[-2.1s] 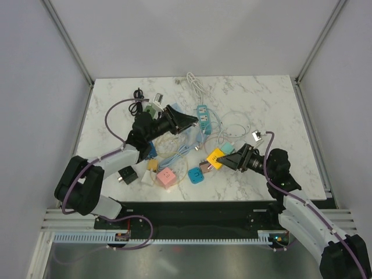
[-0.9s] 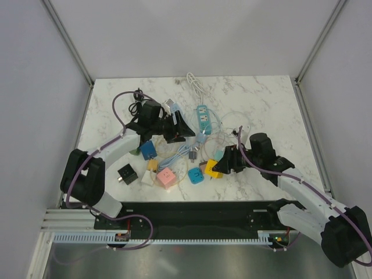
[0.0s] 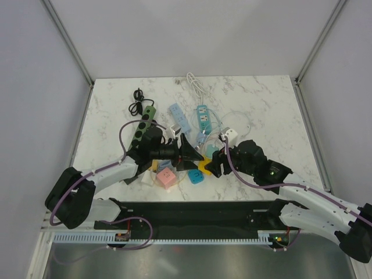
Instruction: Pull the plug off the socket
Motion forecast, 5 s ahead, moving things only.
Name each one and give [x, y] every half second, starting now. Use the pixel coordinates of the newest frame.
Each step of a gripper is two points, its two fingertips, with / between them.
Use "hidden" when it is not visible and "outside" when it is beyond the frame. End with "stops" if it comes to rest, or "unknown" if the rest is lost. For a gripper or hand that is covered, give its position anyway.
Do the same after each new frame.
yellow cube socket: [206, 166] [207, 166] [208, 166] [208, 164] [206, 164] [206, 160] [208, 146] [208, 148] stops
mint green charger plug: [212, 151] [210, 151] [211, 151] [210, 151] [209, 151] [209, 148] [209, 137] [210, 142] [210, 143] stops
robot's left gripper: [197, 166]/[203, 158] [200, 169]/[206, 160] [199, 168]/[204, 157] [200, 167]/[202, 153] [200, 165]/[201, 153] [201, 164]/[202, 154] [203, 140]/[203, 134] [203, 143]/[203, 139] [203, 143]/[203, 139] [205, 145]/[205, 141] [206, 145]/[205, 141]
robot's right gripper: [206, 166]/[216, 158] [206, 165]/[216, 157] [207, 166]/[217, 157] [206, 165]/[215, 156] [203, 164]/[212, 155] [201, 170]/[216, 161] [215, 162]/[229, 160] [224, 148]/[231, 151] [219, 153]/[222, 154] [214, 154]/[216, 155] [214, 154]/[215, 155]

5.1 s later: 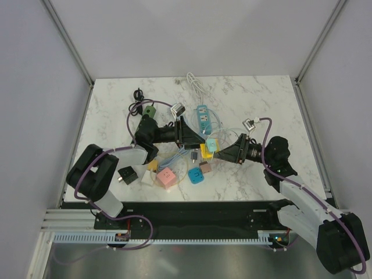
yellow cube socket: [209, 149] [201, 147] [223, 179] [236, 185] [237, 185] [238, 185] [239, 185] [241, 186] [243, 186] [230, 173] [211, 159]
mint green charger plug: [212, 145] [206, 144] [220, 169] [228, 175] [229, 176] [231, 175] [234, 174] [236, 174] [240, 173] [225, 162] [208, 146]
robot's left gripper: [206, 145]/[205, 141] [198, 143]/[201, 140] [194, 140]/[194, 140] [205, 164]/[210, 164] [212, 176]/[219, 174] [218, 179]/[226, 176] [229, 174]/[235, 171] [232, 176]/[238, 173] [238, 174]/[241, 173] [224, 163]/[228, 162] [207, 148]/[210, 146]
robot's right gripper: [214, 155]/[215, 155] [213, 155]/[217, 154] [221, 155]/[221, 155] [224, 159]/[224, 159] [227, 152]/[240, 155] [228, 153]/[242, 156] [229, 156]/[242, 159] [228, 157]/[242, 159] [228, 158]/[242, 160] [226, 158]/[244, 161] [217, 164]/[231, 166]

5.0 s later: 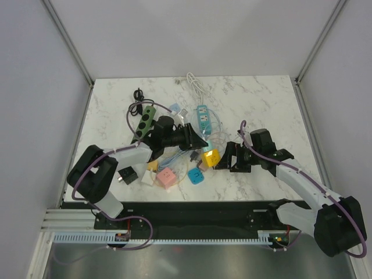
yellow cube socket: [210, 158] [206, 144] [206, 151] [210, 157] [213, 164] [216, 177] [221, 177] [219, 176] stops
mint green charger plug: [207, 146] [202, 131] [203, 138] [207, 143] [210, 143] [206, 115] [220, 121] [233, 127] [234, 128] stops
robot's left gripper: [204, 145]/[207, 144] [198, 131]/[201, 130] [201, 137]/[203, 136] [208, 144]/[209, 144] [209, 145]/[210, 144] [198, 109]/[199, 107] [221, 123]/[223, 121] [219, 128]/[227, 124] [206, 124]/[216, 122] [184, 137]/[192, 137] [171, 169]/[178, 170]
robot's right gripper: [216, 167]/[230, 170] [213, 172]/[223, 173] [209, 157]/[216, 158] [206, 155]/[210, 155] [207, 157]/[210, 157] [207, 178]/[212, 179] [214, 173]/[224, 175] [212, 172]/[221, 175] [211, 171]/[221, 174] [214, 168]/[230, 171] [216, 156]/[233, 158]

